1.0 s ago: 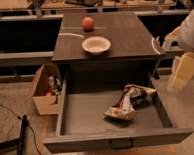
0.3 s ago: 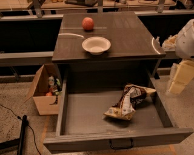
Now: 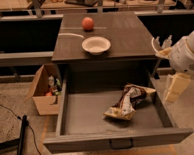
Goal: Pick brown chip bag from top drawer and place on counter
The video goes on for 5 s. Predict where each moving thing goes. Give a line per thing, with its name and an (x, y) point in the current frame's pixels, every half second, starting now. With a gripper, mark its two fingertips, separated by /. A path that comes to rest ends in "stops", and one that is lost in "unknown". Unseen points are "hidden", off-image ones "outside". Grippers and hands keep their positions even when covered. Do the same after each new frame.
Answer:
brown chip bag: (130, 101) (130, 101) (130, 101) (130, 101) (130, 101) (130, 101) (130, 101) (130, 101) (130, 102) (131, 100) (133, 93)
robot gripper: (156, 55)/(167, 103) (144, 65)/(158, 109) (135, 71)/(154, 111) (133, 72)/(156, 111) (131, 73)/(155, 110) (126, 76)/(151, 110) (120, 79)/(147, 109) (117, 84)/(142, 108) (119, 91)/(134, 106) (126, 92)/(134, 101) (133, 87)/(139, 94)

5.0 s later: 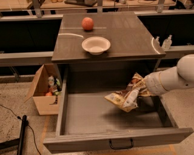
brown chip bag: (133, 93) (137, 84) (142, 72) (145, 58) (147, 47) (146, 40) (140, 36) (136, 36) (136, 36) (136, 37) (137, 37)
robot gripper: (133, 87)/(139, 94) (139, 78)/(144, 85) (145, 65)/(149, 72) (146, 52)/(150, 60) (146, 42)/(151, 50) (145, 35)/(149, 42) (141, 30)/(145, 36) (135, 29)/(140, 37) (133, 26)/(140, 41) (142, 22)/(152, 46) (151, 17)/(163, 52)

